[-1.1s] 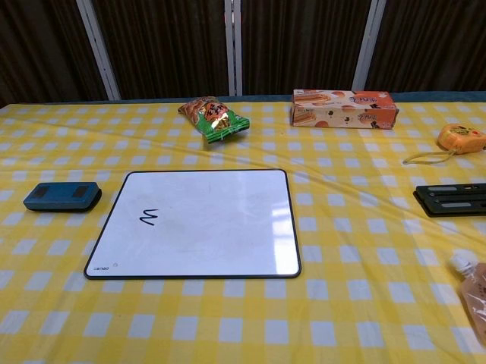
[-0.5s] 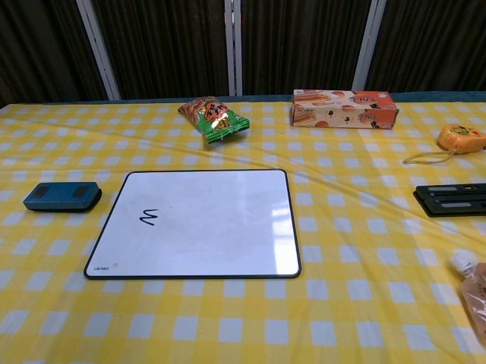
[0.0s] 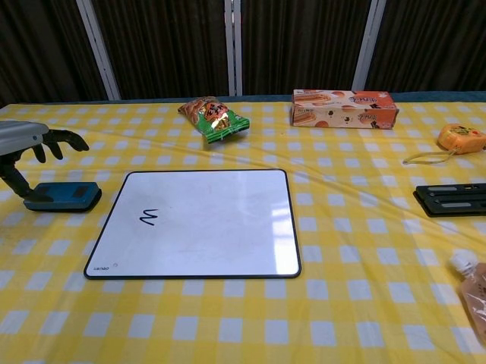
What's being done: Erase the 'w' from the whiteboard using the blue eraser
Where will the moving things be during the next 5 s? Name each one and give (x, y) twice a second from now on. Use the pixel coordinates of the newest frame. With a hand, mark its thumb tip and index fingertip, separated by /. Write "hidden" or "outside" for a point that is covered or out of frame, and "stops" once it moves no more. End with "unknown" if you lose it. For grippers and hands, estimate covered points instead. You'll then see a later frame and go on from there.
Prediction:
blue eraser: (63, 197) (63, 197) (62, 199) (95, 185) (160, 187) (173, 213) (166, 224) (163, 216) (168, 224) (151, 209) (155, 218)
five-fingered robot hand: (52, 200)/(87, 149) (52, 208)/(83, 168) (61, 209)/(80, 180) (94, 196)/(111, 166) (159, 198)/(178, 170) (172, 224)/(191, 196) (165, 236)/(186, 207) (162, 227)/(182, 199) (166, 235)/(188, 207) (150, 219)/(169, 193) (152, 229)/(174, 201)

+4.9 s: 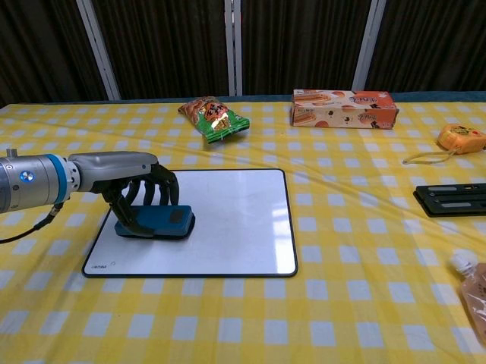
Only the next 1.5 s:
blue eraser: (155, 222) (134, 203) (55, 196) (51, 211)
five-fingered robot hand: (153, 233)/(175, 205) (131, 214)/(154, 186) (52, 203)/(77, 167) (40, 200)/(79, 131)

